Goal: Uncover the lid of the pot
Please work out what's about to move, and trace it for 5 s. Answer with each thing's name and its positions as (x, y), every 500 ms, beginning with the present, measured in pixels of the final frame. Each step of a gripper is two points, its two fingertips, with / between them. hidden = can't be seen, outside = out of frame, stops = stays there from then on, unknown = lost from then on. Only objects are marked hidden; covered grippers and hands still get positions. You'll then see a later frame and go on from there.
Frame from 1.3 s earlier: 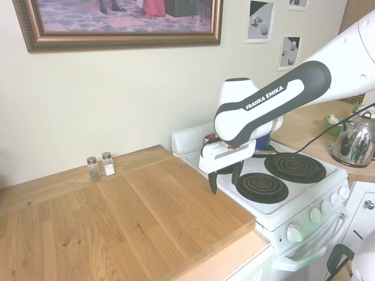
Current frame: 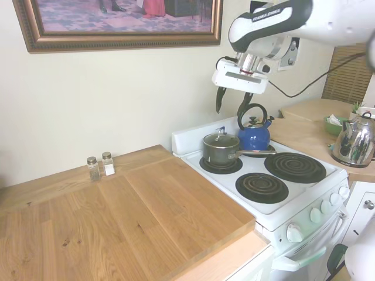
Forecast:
glass pot lid: (221, 139) (221, 139) (221, 139) (221, 139) (221, 139) (221, 137) (209, 132) (190, 149) (175, 166) (170, 171) (170, 171)
robot gripper: (217, 113)/(238, 116) (211, 122)/(230, 125) (211, 127)/(230, 129) (215, 128)/(225, 129) (219, 131)/(223, 132) (220, 129)/(222, 129) (208, 124)/(211, 123) (188, 140)/(191, 139) (174, 158)/(177, 157) (170, 162)/(173, 161) (169, 162)/(174, 160)

